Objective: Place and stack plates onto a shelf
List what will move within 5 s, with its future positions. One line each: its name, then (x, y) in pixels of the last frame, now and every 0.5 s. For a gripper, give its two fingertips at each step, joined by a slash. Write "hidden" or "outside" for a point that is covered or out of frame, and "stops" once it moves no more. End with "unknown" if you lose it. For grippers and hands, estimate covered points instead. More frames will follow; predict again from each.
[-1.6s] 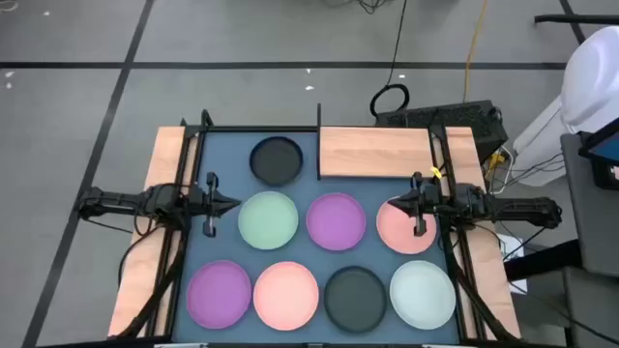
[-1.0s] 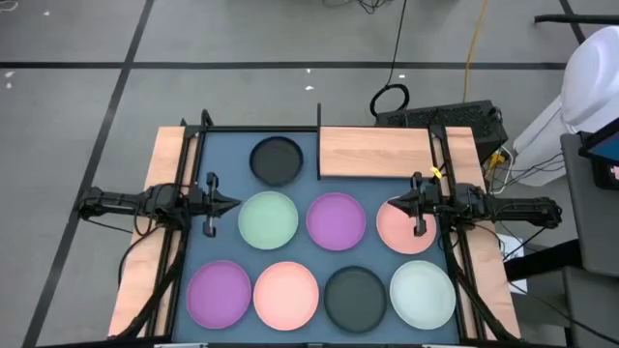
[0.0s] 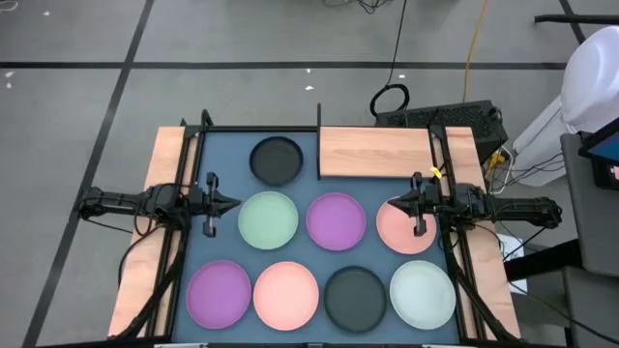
robot's right gripper: (387, 204)/(387, 204) (387, 204)/(387, 204) (387, 204)/(387, 204) (387, 204)/(387, 204) (387, 203)/(387, 203) (388, 202)/(388, 202) (392, 198)/(392, 198) (387, 191)/(387, 191) (385, 181)/(385, 181) (384, 171)/(384, 171) (374, 178)/(374, 178)

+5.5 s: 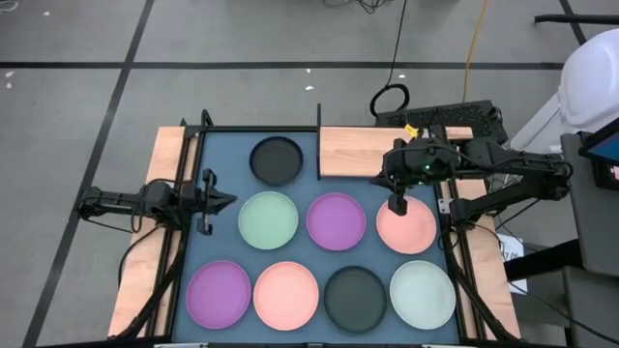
robot's left gripper: (236, 199)/(236, 199) (228, 188)/(227, 188) (236, 173)/(236, 173) (249, 167)/(249, 168) (274, 201)/(274, 201) (289, 211)/(289, 211) (291, 204)/(291, 204) (294, 203)/(294, 203) stops
robot's right gripper: (369, 183)/(369, 183) (359, 189)/(359, 189) (360, 199)/(360, 199) (357, 206)/(357, 206) (366, 220)/(366, 220) (387, 229)/(387, 229) (393, 253)/(395, 250) (389, 252)/(395, 244) (382, 246)/(390, 237) (388, 250)/(391, 242) (392, 247)/(392, 246)

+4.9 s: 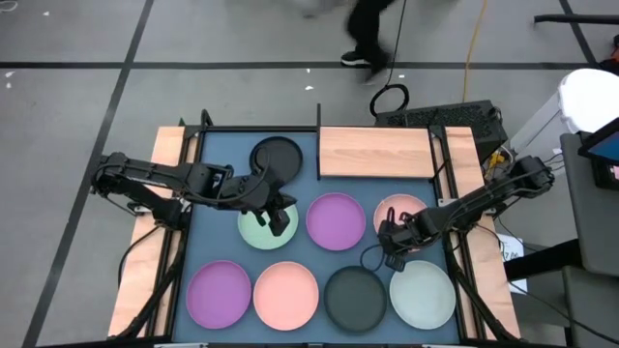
pink plate: (402, 222) (400, 222) (398, 227) (390, 219) (384, 212) (382, 198) (380, 171) (384, 146) (396, 145) (410, 154) (413, 154)
robot's right gripper: (391, 247)/(391, 246) (391, 247)/(391, 247) (390, 247)/(390, 247) (389, 240)/(389, 240) (392, 234)/(392, 234) (388, 225)/(388, 225) (380, 191)/(380, 191) (372, 165)/(372, 165) (378, 166)/(378, 166) (393, 172)/(393, 172) (393, 168)/(393, 168)

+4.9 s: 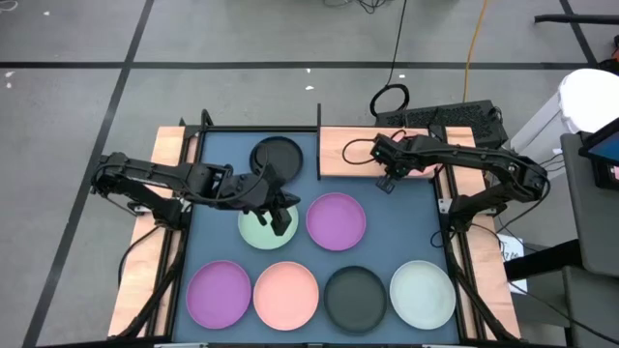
robot's left gripper: (300, 200)/(300, 200) (300, 197)/(300, 197) (300, 197)/(300, 197) (300, 197)/(300, 197) (300, 197)/(300, 197) (300, 196)/(300, 196) (291, 193)/(291, 194) (262, 211)/(262, 211) (239, 220)/(249, 221) (235, 215)/(247, 217) (238, 212)/(248, 214)
robot's right gripper: (393, 169)/(393, 169) (391, 165)/(391, 165) (394, 168)/(394, 168) (394, 172)/(396, 170) (393, 172)/(397, 168) (391, 166)/(398, 159) (384, 187)/(388, 177) (372, 199)/(373, 187) (369, 210)/(370, 199) (368, 209)/(370, 200) (363, 203)/(366, 196)

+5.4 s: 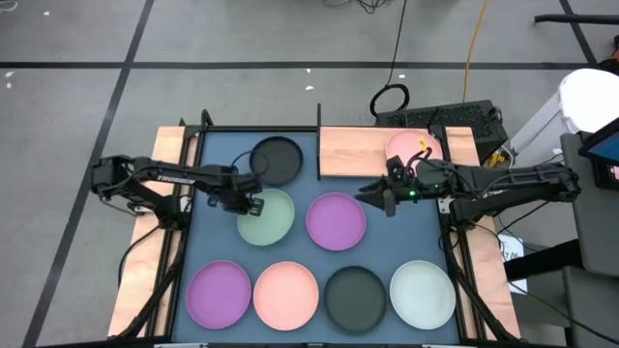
green plate: (266, 217) (280, 205) (293, 188) (305, 174) (317, 163) (327, 152) (330, 146) (334, 140) (338, 139) (344, 139) (356, 131)
robot's left gripper: (242, 212)/(245, 213) (254, 199)/(254, 199) (268, 183)/(269, 183) (276, 163)/(276, 163) (288, 159)/(288, 159) (295, 142)/(295, 142) (296, 137)/(296, 137) (304, 133)/(304, 133) (308, 134)/(312, 135) (311, 136)/(323, 142) (298, 110)/(311, 117)
robot's right gripper: (355, 197)/(357, 191) (350, 199)/(353, 192) (351, 191)/(355, 188) (355, 184)/(359, 183) (357, 179)/(361, 180) (360, 168)/(365, 167) (362, 159)/(367, 156) (366, 149)/(371, 145) (370, 146)/(370, 145) (374, 143)/(374, 143) (387, 135)/(387, 135)

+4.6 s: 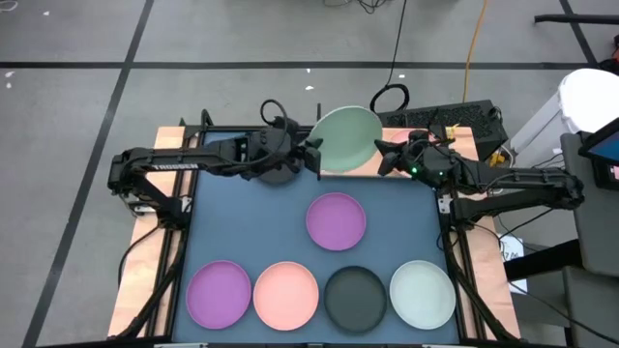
green plate: (345, 139) (359, 129) (353, 127) (354, 129) (352, 138) (351, 144) (350, 140) (350, 146) stops
robot's left gripper: (310, 132)/(322, 139) (295, 111)/(307, 117) (283, 124)/(296, 131) (280, 126)/(292, 133) (277, 130)/(290, 137) (278, 133)/(290, 140) (278, 133)/(291, 141) (278, 134)/(291, 140) (277, 138)/(290, 144) (284, 153)/(296, 160) (290, 162)/(301, 169)
robot's right gripper: (376, 141)/(376, 141) (387, 133)/(387, 133) (380, 131)/(380, 131) (381, 127)/(381, 127) (378, 133)/(378, 133) (375, 137)/(375, 137) (375, 133)/(375, 133) (374, 136)/(375, 136) (379, 134)/(382, 134) (399, 146)/(399, 146) (393, 151)/(393, 151)

